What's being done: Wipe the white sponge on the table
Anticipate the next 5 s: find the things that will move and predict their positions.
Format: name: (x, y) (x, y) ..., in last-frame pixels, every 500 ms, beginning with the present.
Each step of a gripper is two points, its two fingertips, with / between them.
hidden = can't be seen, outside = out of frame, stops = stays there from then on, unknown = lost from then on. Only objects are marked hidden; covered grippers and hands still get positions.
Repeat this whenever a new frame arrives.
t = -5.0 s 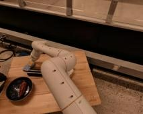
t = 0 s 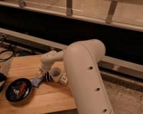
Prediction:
blue-grey sponge: (38, 81) (38, 82) (38, 83) (38, 84) (38, 85) (38, 86) (38, 87) (38, 89) stops
black bowl with food: (19, 90) (19, 91) (18, 91) (18, 91) (18, 91) (18, 92) (18, 92) (18, 92) (17, 92) stops
robot's right gripper: (40, 76)/(41, 75) (40, 77)/(41, 76) (40, 77)/(41, 77) (41, 78)/(41, 77) (41, 79)/(41, 78) (41, 80)/(41, 80) (42, 82)/(42, 81) (41, 83)/(42, 82) (40, 83)/(41, 82) stops

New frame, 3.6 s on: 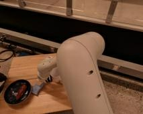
blue-grey sponge: (38, 89) (37, 89) (36, 90) (37, 89) (38, 89) (39, 88) (40, 88) (41, 87) (42, 87) (42, 86) (43, 86)
pale plastic cup: (56, 75) (56, 75) (56, 75) (56, 74) (56, 74) (57, 74) (57, 74) (58, 73) (58, 73) (59, 73) (59, 73)
robot's right gripper: (40, 83)/(41, 82) (40, 84)/(41, 83) (39, 84)/(40, 84) (40, 83)/(40, 82) (39, 80)/(40, 79) (42, 83)/(42, 82) (45, 86)/(45, 85) (46, 85)/(47, 84) (47, 84)/(48, 83) (48, 82)/(49, 81) (49, 81)/(50, 80)

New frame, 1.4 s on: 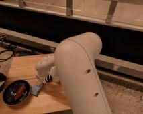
blue-grey sponge: (37, 89) (38, 89) (39, 88) (39, 88) (40, 87) (41, 87) (42, 86) (43, 86) (44, 85) (45, 85) (46, 84)
black and white striped block: (48, 75) (48, 75) (48, 75) (48, 74) (48, 74) (48, 74) (48, 74) (48, 73) stops
pale plastic cup: (56, 75) (56, 74) (57, 74) (57, 74) (58, 73) (58, 73) (59, 73) (59, 73) (60, 72) (60, 72) (61, 72)
robot's right gripper: (40, 83)/(40, 83) (39, 80)/(40, 80) (41, 82)/(41, 81) (44, 86)/(45, 86) (46, 84)/(46, 84) (47, 84)/(47, 83) (48, 83)/(48, 82) (49, 81)/(49, 81) (51, 80)/(51, 80) (52, 80)/(53, 79) (49, 79)/(50, 78)

